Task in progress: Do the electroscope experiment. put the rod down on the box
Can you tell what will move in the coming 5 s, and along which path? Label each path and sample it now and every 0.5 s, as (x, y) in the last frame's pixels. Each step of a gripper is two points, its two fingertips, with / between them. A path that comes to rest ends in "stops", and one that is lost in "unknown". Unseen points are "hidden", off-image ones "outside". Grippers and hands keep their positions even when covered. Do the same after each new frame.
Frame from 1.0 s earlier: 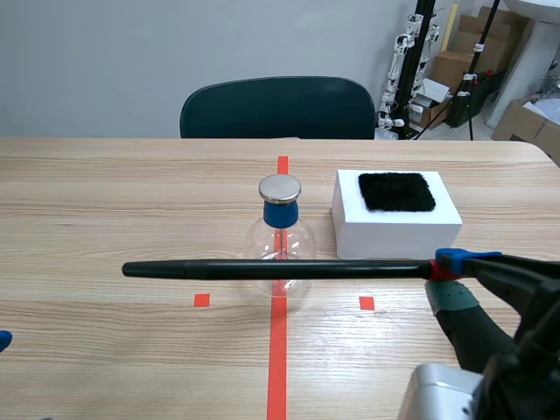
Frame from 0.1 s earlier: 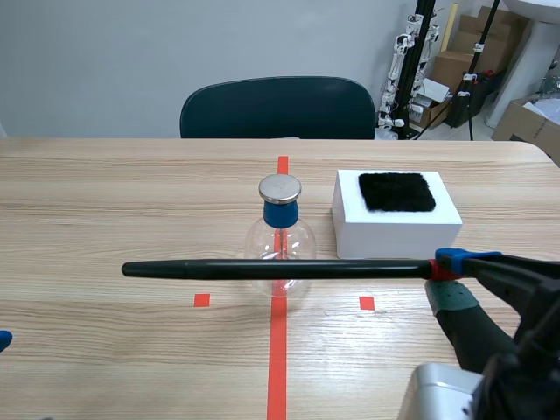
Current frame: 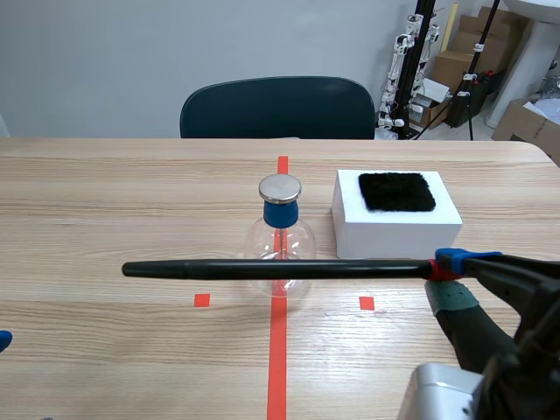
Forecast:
black rod with red tape band: (353, 269) (373, 300) (411, 344) (419, 332) (420, 340) (418, 360) (416, 366) (414, 371) (417, 384) (424, 400) (418, 391)
robot's right gripper: (428, 275)/(434, 260) (437, 313)/(441, 298) (479, 353)/(478, 338) (484, 333)/(483, 319) (466, 348)/(464, 336) (456, 366)/(453, 355) (460, 380)/(456, 368) (447, 377)/(444, 366) (451, 396)/(439, 355) outside/(433, 335) outside/(441, 331)

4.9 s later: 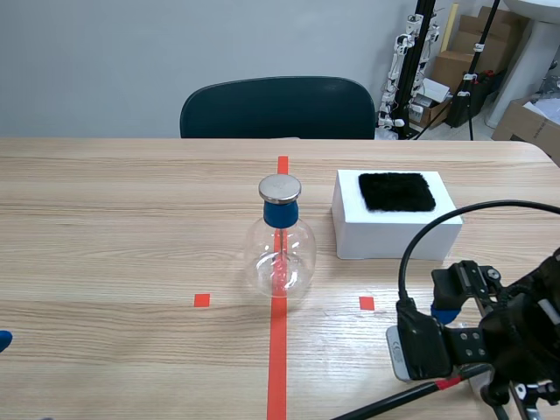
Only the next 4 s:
robot's right gripper: outside/(436, 330) (450, 409)/(435, 300) (528, 339)/outside (526, 346)/outside (522, 359)/(558, 250) stops

